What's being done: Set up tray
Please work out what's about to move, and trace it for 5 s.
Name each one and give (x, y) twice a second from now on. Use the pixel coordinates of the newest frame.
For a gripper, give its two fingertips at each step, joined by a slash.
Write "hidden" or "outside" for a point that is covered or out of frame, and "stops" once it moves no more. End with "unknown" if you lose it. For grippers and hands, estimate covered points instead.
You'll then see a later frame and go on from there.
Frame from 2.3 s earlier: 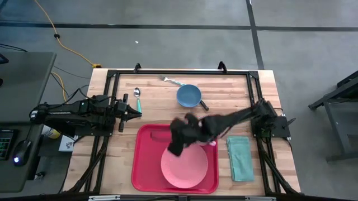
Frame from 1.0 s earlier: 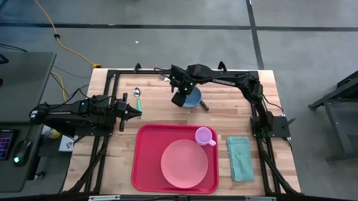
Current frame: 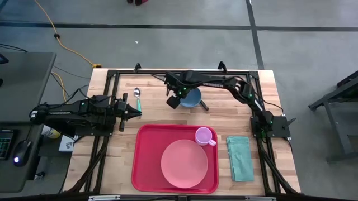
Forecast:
blue bowl: (189, 95) (189, 95) (186, 91) (186, 95) (187, 98) (185, 104) (187, 136) (191, 155) (189, 157) (187, 160) (189, 163)
robot's right gripper: (174, 103)/(179, 97) (176, 102)/(180, 98) (178, 101)/(178, 101) (178, 105)/(178, 105) (182, 99)/(182, 99) (183, 115)/(183, 115) (186, 150)/(186, 150) (187, 169)/(187, 169) (184, 170)/(184, 170) (181, 172)/(181, 172) (181, 179)/(181, 179)

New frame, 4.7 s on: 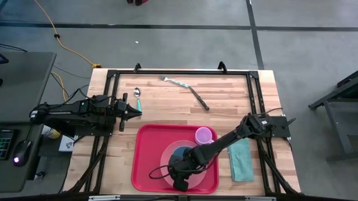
blue bowl: (186, 161) (190, 163) (194, 165) (196, 164) stops
pink plate: (183, 164) (188, 166) (190, 167) stops
robot's right gripper: (180, 175)/(180, 175) (182, 180)/(182, 180) (189, 180)/(189, 180) (189, 179)/(190, 176) (187, 181)/(190, 173) (185, 165)/(189, 158) (210, 145)/(217, 141) (239, 159)/(247, 156) (253, 170)/(261, 167) (235, 181)/(242, 178) (231, 179)/(238, 176)

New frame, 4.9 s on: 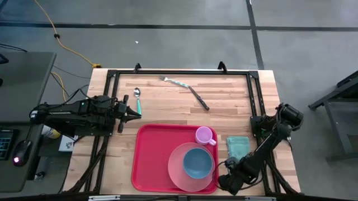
teal cloth napkin: (241, 159) (241, 159) (241, 159) (241, 159) (241, 159) (240, 163) (238, 165) (235, 159) (231, 152) (229, 149) (226, 142)
robot's right gripper: (231, 182)/(238, 179) (229, 175)/(236, 172) (231, 173)/(238, 171) (229, 175)/(236, 173) (229, 175)/(235, 174) (229, 178)/(233, 177) (230, 177)/(230, 177) (229, 169)/(229, 169) (231, 161)/(231, 161) (236, 153)/(236, 153) (228, 145)/(228, 145)

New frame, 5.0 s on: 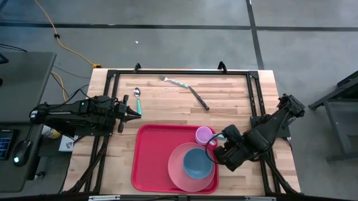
teal cloth napkin: (226, 142) (218, 134) (201, 121) (183, 107) (163, 124) (157, 134) (157, 137) (156, 143) (156, 147) (156, 149) (156, 150)
robot's right gripper: (228, 145)/(228, 145) (219, 132)/(219, 132) (203, 115)/(203, 115) (185, 107)/(185, 107) (164, 122)/(164, 122) (158, 131)/(158, 131) (157, 143)/(157, 143) (156, 153)/(156, 153) (161, 145)/(161, 145) (158, 152)/(158, 152) (157, 156)/(157, 156)

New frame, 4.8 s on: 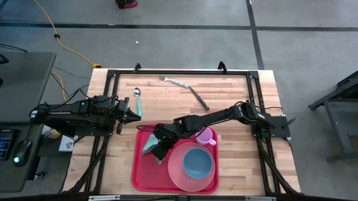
robot's left gripper: (141, 118)/(140, 120) (141, 118)/(140, 120) (141, 118)/(140, 120) (141, 118)/(140, 120) (141, 119)/(140, 121) (134, 135)/(133, 136) (133, 156)/(132, 158) (151, 153)/(150, 155) (153, 155)/(152, 157) (160, 151)/(155, 161) (162, 153)/(158, 163)
robot's right gripper: (158, 152)/(158, 152) (157, 157)/(157, 156) (154, 158)/(157, 153) (149, 134)/(153, 128) (180, 98)/(181, 96) (194, 100)/(194, 100) (197, 107)/(197, 107) (194, 106)/(194, 106) (196, 106)/(196, 106) stops

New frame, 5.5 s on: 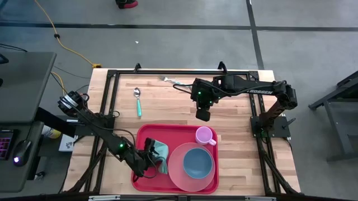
teal cloth napkin: (157, 155) (157, 155) (156, 154) (153, 153) (152, 151) stops
robot's left gripper: (159, 154)/(155, 164) (159, 153)/(156, 163) (149, 149)/(148, 154) (144, 141)/(144, 141) (143, 137)/(141, 143) (140, 125)/(140, 133) (149, 144)/(149, 144) (147, 155)/(147, 155) (149, 159)/(149, 159) (149, 166)/(149, 166) (151, 166)/(152, 166)
robot's right gripper: (198, 106)/(198, 106) (198, 106)/(198, 106) (198, 106)/(198, 106) (198, 106)/(198, 106) (197, 106)/(197, 106) (197, 106)/(197, 106) (197, 106)/(197, 106) (190, 109)/(190, 109) (175, 127)/(175, 127) (163, 130)/(163, 130) (158, 133)/(158, 133)

